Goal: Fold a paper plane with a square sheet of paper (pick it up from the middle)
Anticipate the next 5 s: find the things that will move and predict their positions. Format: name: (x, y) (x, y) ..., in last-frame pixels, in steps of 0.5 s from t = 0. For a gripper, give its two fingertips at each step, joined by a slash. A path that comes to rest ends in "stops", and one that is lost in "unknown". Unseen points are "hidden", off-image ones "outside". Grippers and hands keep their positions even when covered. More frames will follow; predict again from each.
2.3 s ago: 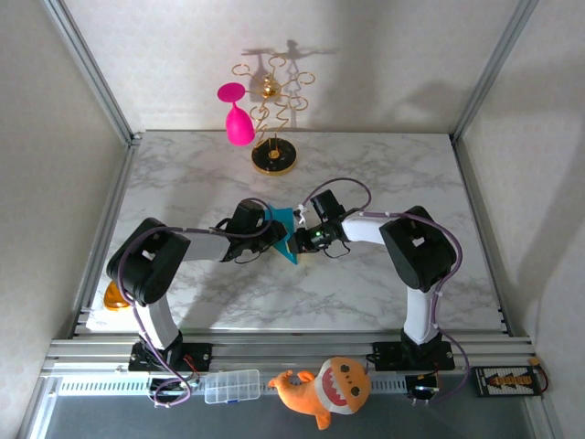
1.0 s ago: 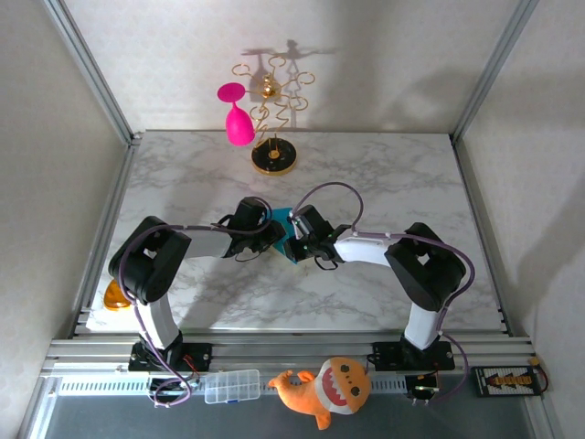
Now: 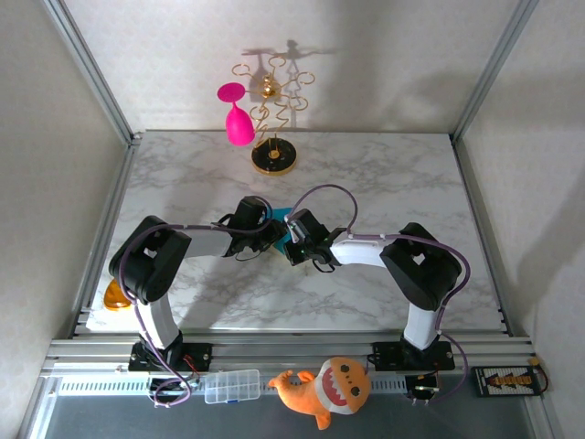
robot's left gripper: (277, 239)/(284, 233) (277, 239)/(285, 233) (277, 238)/(285, 232) (269, 240)/(277, 233) (270, 233)/(277, 227) (277, 240)/(284, 234) (277, 240)/(283, 235) (279, 229)/(283, 226) (284, 230)/(286, 228) stops

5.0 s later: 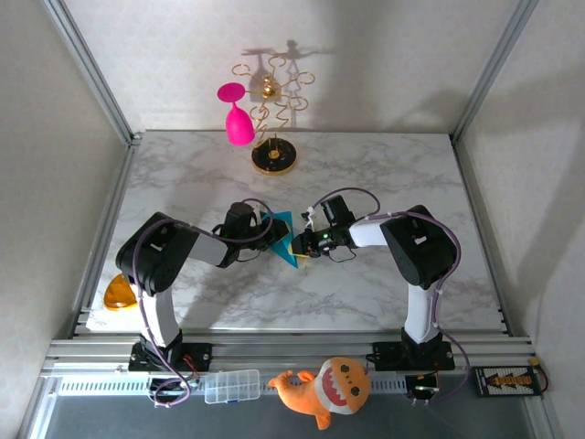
robot's right gripper: (290, 253)/(292, 254) (292, 253)/(293, 254) (292, 253)/(293, 253) (291, 253)/(293, 253) (293, 253)/(293, 253) (293, 253)/(293, 253) (292, 253)/(293, 254) (292, 253)/(293, 253) (292, 253)/(293, 253) (292, 251)/(295, 252) (299, 241)/(304, 242)

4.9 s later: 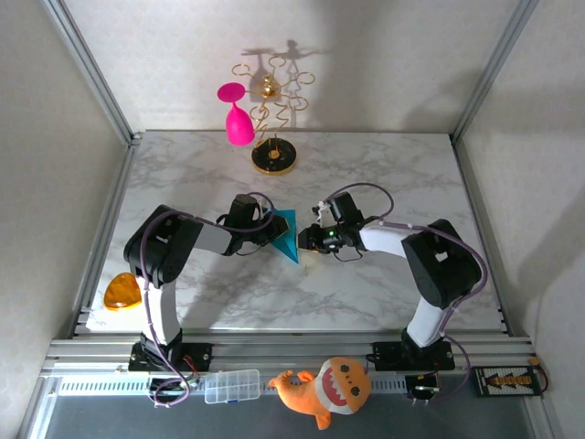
robot's right gripper: (297, 245)/(303, 247) (287, 244)/(288, 244) (288, 249)/(289, 250) (289, 252)/(290, 252) (287, 253)/(288, 254) (287, 255)/(288, 256) (289, 256)/(290, 256) (291, 263)/(292, 263) (288, 248)/(290, 248) (289, 252)/(290, 252) (292, 254)/(293, 255)

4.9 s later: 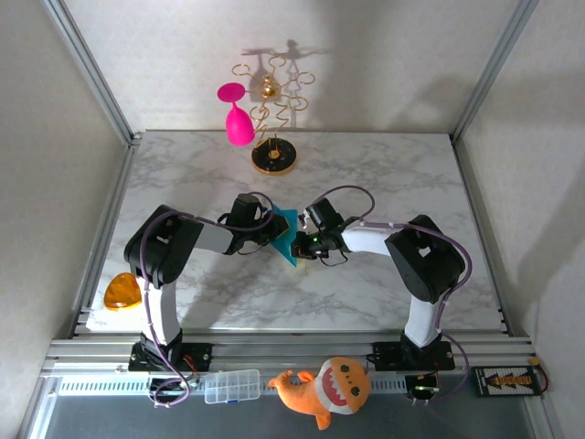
robot's left gripper: (286, 230)/(288, 228) (286, 230)/(288, 228) (287, 230)/(288, 228) (287, 230)/(288, 228) (286, 229)/(289, 227) (285, 241)/(288, 239) stops

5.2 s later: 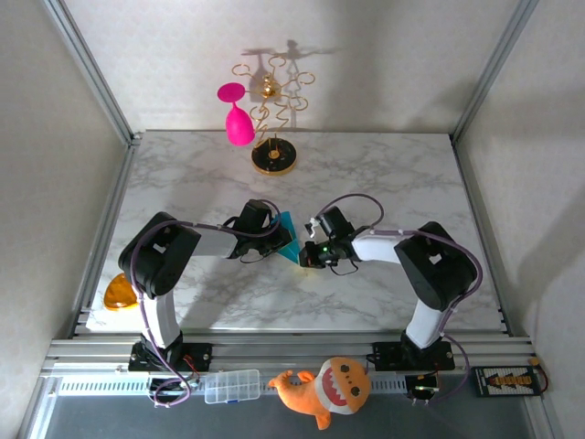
robot's left gripper: (289, 241)/(290, 240) (289, 241)/(290, 240) (289, 241)/(291, 240) (291, 246)/(293, 245) (290, 244)/(291, 243) (283, 231)/(284, 230) (276, 222)/(278, 221) (266, 208)/(268, 207) (249, 199)/(251, 198) (276, 215)/(278, 214) (275, 216)/(276, 216)

